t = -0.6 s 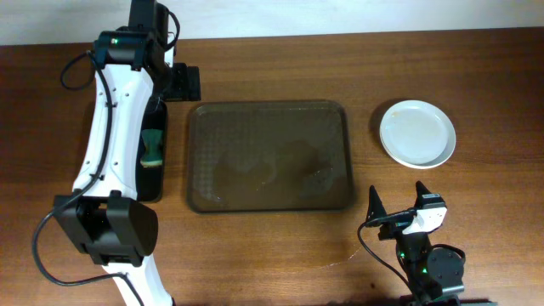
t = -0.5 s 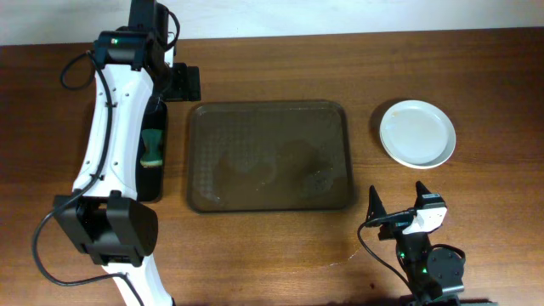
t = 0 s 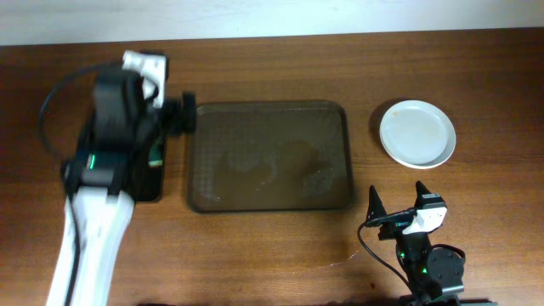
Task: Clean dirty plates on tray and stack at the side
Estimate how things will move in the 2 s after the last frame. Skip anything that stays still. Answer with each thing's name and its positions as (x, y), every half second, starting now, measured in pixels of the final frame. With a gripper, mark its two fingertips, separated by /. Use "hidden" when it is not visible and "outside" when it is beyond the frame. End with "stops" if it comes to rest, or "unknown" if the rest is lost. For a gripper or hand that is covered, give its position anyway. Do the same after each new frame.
robot's left gripper: (139, 85)/(190, 88) (124, 185)/(175, 187) (127, 192)/(176, 195) stops

